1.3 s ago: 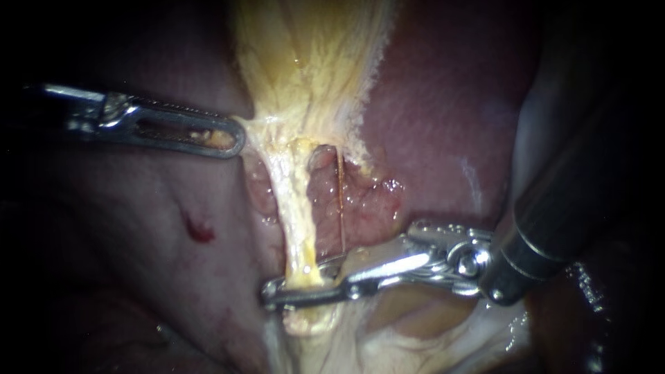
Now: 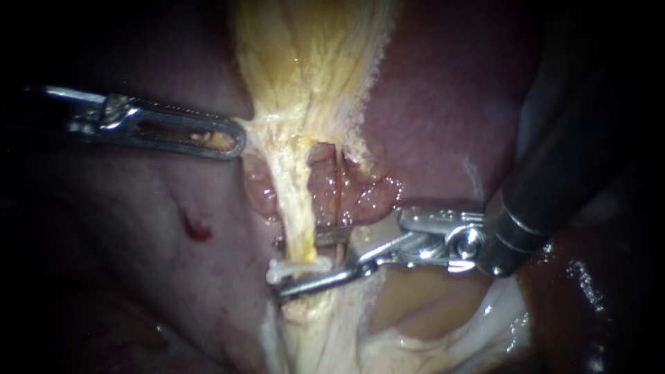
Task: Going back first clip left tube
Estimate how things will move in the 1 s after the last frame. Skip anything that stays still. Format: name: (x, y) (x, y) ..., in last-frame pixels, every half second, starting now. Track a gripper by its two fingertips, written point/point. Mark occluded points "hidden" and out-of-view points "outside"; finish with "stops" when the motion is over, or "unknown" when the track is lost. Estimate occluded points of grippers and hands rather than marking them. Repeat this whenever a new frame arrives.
right gripper: (275, 244)/(277, 295) (316, 225)/(322, 285) (379, 187)/(386, 249)

